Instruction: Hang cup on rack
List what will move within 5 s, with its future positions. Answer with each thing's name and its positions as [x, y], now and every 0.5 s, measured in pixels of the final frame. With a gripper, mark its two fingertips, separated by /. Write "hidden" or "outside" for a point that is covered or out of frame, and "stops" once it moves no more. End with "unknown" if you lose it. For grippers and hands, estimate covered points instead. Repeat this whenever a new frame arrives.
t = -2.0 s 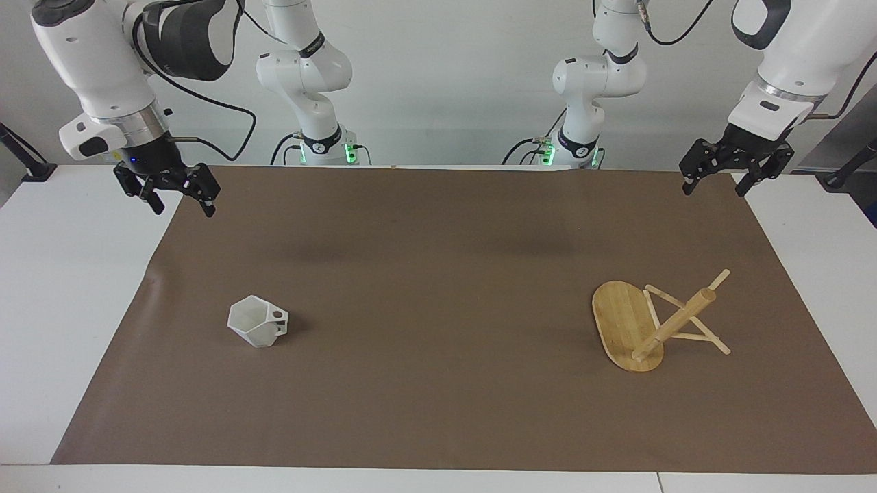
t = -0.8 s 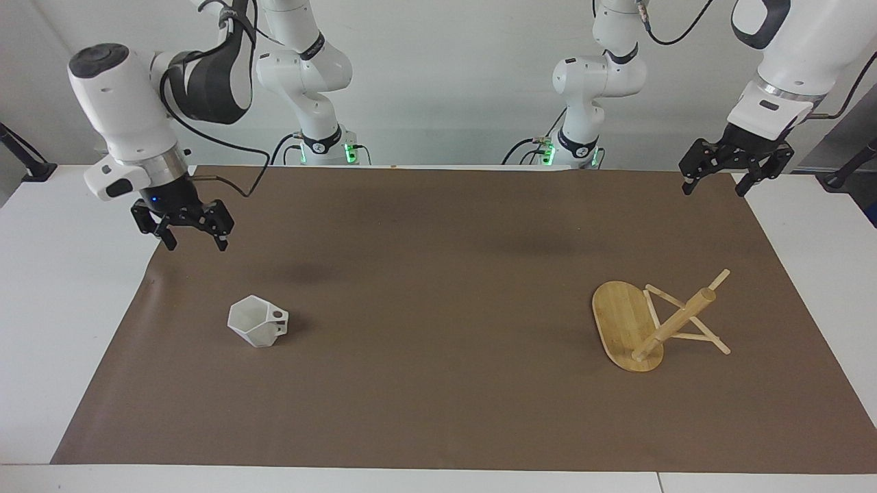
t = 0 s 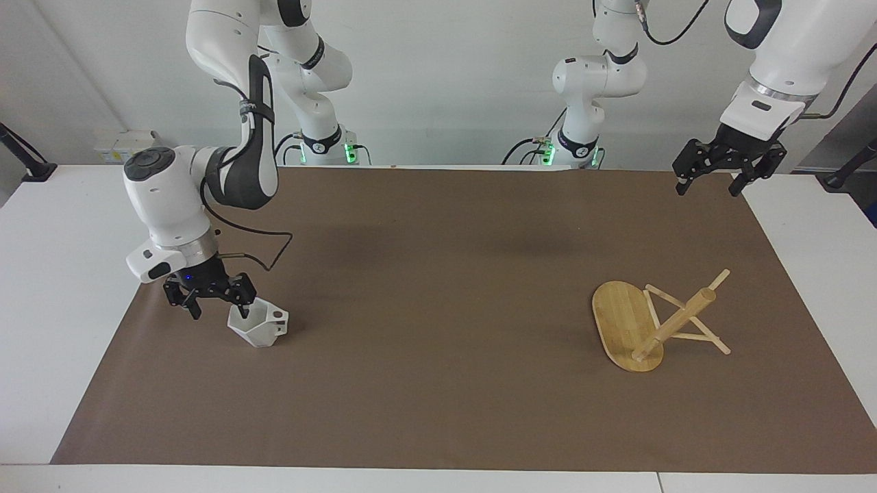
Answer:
white hexagonal cup: [256, 320] [256, 321] [254, 322] [258, 319] [294, 289] [387, 253] [494, 212] [519, 198] [533, 190] [544, 187] [546, 189]
robot's left gripper: [683, 191]/[733, 191] [684, 191]/[733, 191] [684, 191]/[734, 191] [684, 191]/[734, 191] [684, 191]/[734, 191] [684, 191]/[734, 191] [681, 190]/[731, 190] [679, 183]/[728, 183] [674, 182]/[725, 187] [656, 181]/[703, 206] [634, 172]/[666, 207]
robot's right gripper: [199, 317]/[244, 316] [203, 326]/[246, 325] [218, 330]/[235, 329] [232, 327]/[234, 327] [255, 299]/[258, 299] [364, 264]/[366, 263] [467, 228]/[469, 226] [493, 215]/[494, 214] [503, 209]/[505, 208] [521, 201]/[523, 200] [520, 204]/[522, 203]

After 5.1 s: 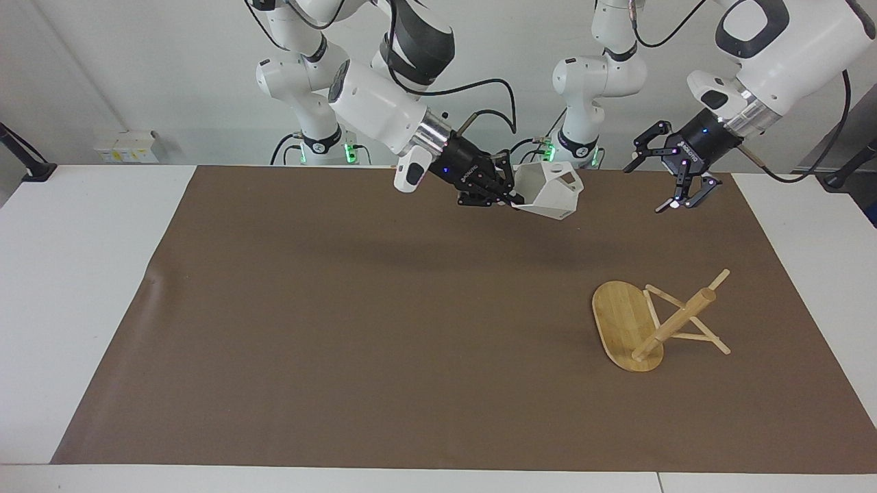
white hexagonal cup: [545, 190] [554, 190] [563, 193] [562, 195] [560, 196] [569, 199] [587, 216] [599, 239] [603, 262] [605, 279] [614, 292]
robot's left gripper: [628, 173]/[658, 210] [603, 192]/[623, 231] [584, 191]/[601, 229] [570, 195]/[586, 232] [565, 199]/[576, 226] [567, 200]/[578, 227] [590, 211]/[606, 238] [604, 236]/[628, 259] [602, 248]/[628, 269] [602, 263]/[630, 281] [608, 276]/[640, 292]
robot's right gripper: [521, 205]/[522, 204] [529, 205]/[531, 203] [537, 208]/[539, 206] [536, 211]/[538, 209] [535, 212]/[537, 211] [534, 213]/[537, 211] [507, 226]/[538, 206] [395, 235]/[433, 217] [264, 237]/[311, 230] [186, 221]/[233, 219] [175, 215]/[220, 212]

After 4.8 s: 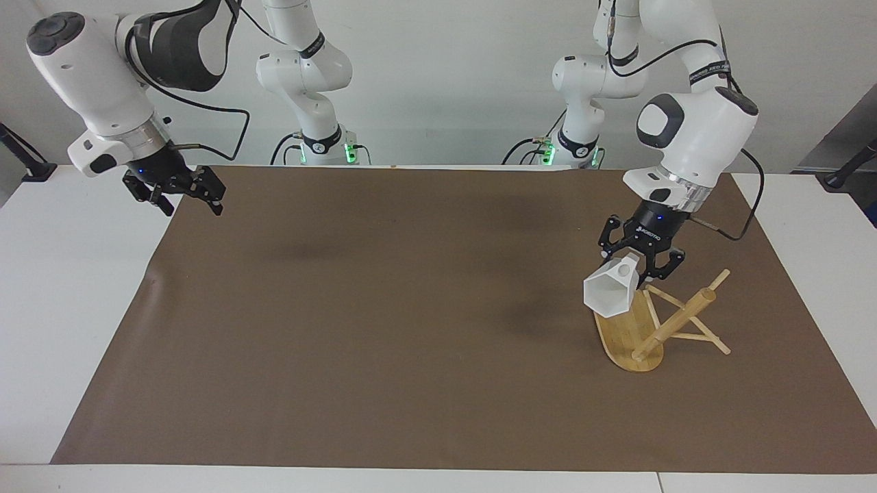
white hexagonal cup: [611, 288] [619, 299] [632, 305] [638, 308] [646, 311] [651, 315] stops
robot's left gripper: [606, 270]/[636, 287] [608, 281]/[640, 296] [607, 286]/[638, 296] [609, 290]/[636, 294] [613, 294]/[638, 295] [619, 297]/[643, 297] [620, 300]/[643, 300] [617, 297]/[649, 298] [619, 283]/[657, 286] [641, 235]/[687, 238] [659, 199]/[709, 203]
robot's right gripper: [173, 213]/[218, 212] [172, 216]/[218, 212] [176, 212]/[221, 213] [184, 212]/[227, 214] [187, 213]/[231, 215] [186, 213]/[229, 215] [187, 212]/[231, 214] [186, 212]/[230, 214] [187, 212]/[231, 214] [194, 213]/[239, 214] [194, 213]/[238, 214]

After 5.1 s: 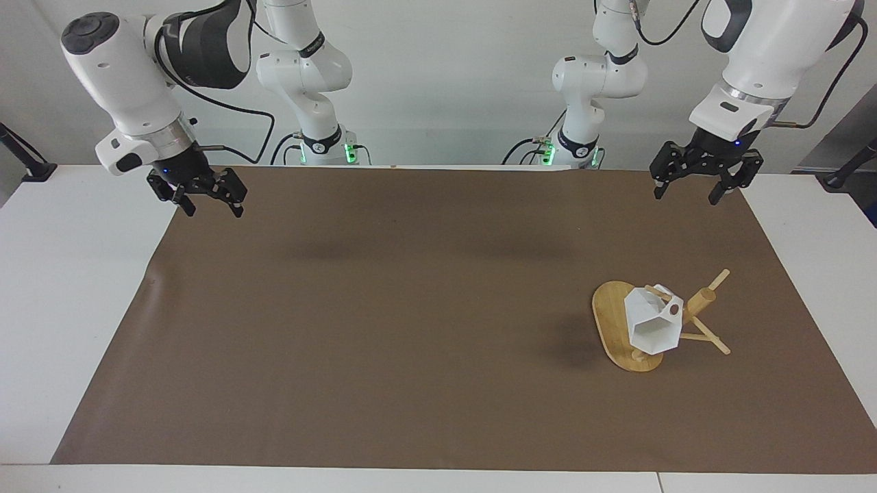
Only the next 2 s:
robot's left gripper: [661, 195]/[712, 200] [687, 191]/[738, 195] [692, 190]/[744, 194] stops

